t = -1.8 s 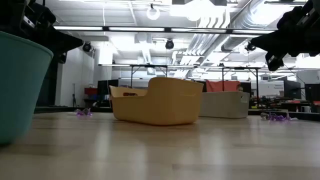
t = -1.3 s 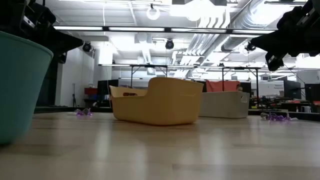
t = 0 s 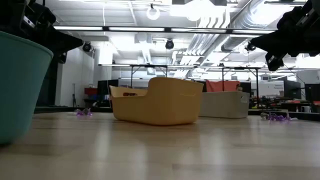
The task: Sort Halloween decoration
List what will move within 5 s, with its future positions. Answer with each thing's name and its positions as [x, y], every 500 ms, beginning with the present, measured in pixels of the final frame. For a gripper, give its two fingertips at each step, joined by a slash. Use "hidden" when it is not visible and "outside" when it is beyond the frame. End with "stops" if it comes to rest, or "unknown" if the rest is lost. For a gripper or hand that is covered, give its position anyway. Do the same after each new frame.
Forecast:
robot's right gripper: [250, 44]/[250, 44] [251, 44]/[251, 44] [251, 44]/[251, 44] [251, 44]/[251, 44] [250, 44]/[250, 44] [250, 44]/[250, 44] [251, 44]/[251, 44] [251, 44]/[251, 44] [251, 44]/[251, 44] [250, 44]/[250, 44] [250, 18]/[250, 18]

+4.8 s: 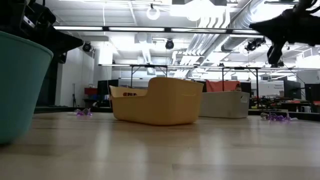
robot's right gripper: [249, 26]/[249, 26] [244, 31]/[246, 34] [273, 78]/[283, 78] [281, 85]/[281, 85] [293, 96]/[287, 97] [293, 104]/[285, 103] [289, 107]/[279, 107] [294, 113]/[283, 113] [294, 117]/[287, 116] [293, 117]/[287, 117] [293, 116]/[292, 116]

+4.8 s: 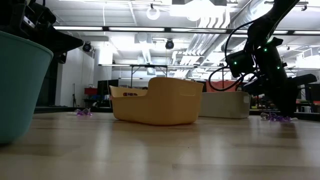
purple spider ring: [288, 118] [290, 112] [265, 82] [221, 42] [189, 19] hidden hidden hidden [206, 57] hidden hidden
robot's left gripper: [84, 44]/[84, 44] [84, 44]/[84, 44] [84, 44]/[84, 44] [84, 44]/[84, 44] [84, 16]/[84, 16] [108, 2]/[108, 2] outside outside outside outside [133, 0]/[133, 0]
robot's right gripper: [292, 117]/[290, 117] [298, 112]/[298, 112] [276, 83]/[276, 83] [213, 40]/[213, 40] [186, 8]/[186, 8] [184, 2]/[184, 2] outside [184, 16]/[184, 16] [219, 83]/[220, 83] [225, 106]/[227, 106] [225, 106]/[226, 106]

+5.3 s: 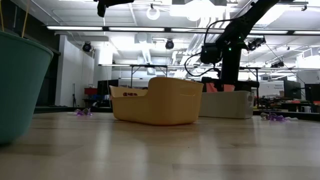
small metallic skull: [85, 112] [85, 112] [85, 112] [85, 112] [85, 112] [85, 112] [85, 112] [78, 112] [67, 113] stops
robot's left gripper: [133, 0]/[133, 0] [129, 5]/[129, 5] [127, 10]/[127, 10] outside [120, 33]/[122, 31] [91, 90]/[97, 90] [94, 104]/[101, 105] [86, 109]/[93, 110] [89, 110]/[96, 111] [90, 110]/[93, 110] [90, 110]/[92, 110]
robot's right gripper: [221, 105]/[229, 106] [198, 44]/[203, 48] [189, 12]/[189, 13] outside outside [184, 9]/[184, 9] [184, 11]/[184, 11] stops

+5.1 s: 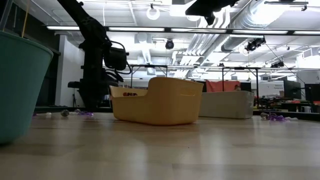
purple spider ring: [90, 113] [110, 71] [135, 16] hidden hidden [207, 82] hidden hidden hidden hidden hidden
robot's left gripper: [91, 110]/[91, 110] [110, 82]/[110, 82] outside outside [182, 42]/[182, 42] [206, 73]/[206, 73] [200, 78]/[204, 77] [162, 53]/[165, 52] [104, 57]/[104, 57] [18, 82]/[16, 81] [24, 96]/[21, 97]
robot's right gripper: [186, 14]/[186, 14] [184, 10]/[184, 10] [181, 1]/[181, 1] outside outside outside outside outside outside stops

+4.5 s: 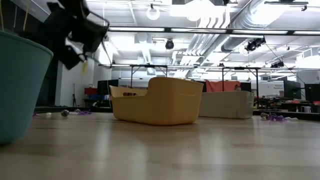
robot's left gripper: [18, 82]/[16, 81] [24, 96]/[21, 97] [4, 104]/outside [9, 111]/[5, 114] [4, 113]/outside outside outside [33, 109]/[33, 109] [57, 92]/[57, 92] [52, 105]/[55, 104] [48, 108]/[54, 109]

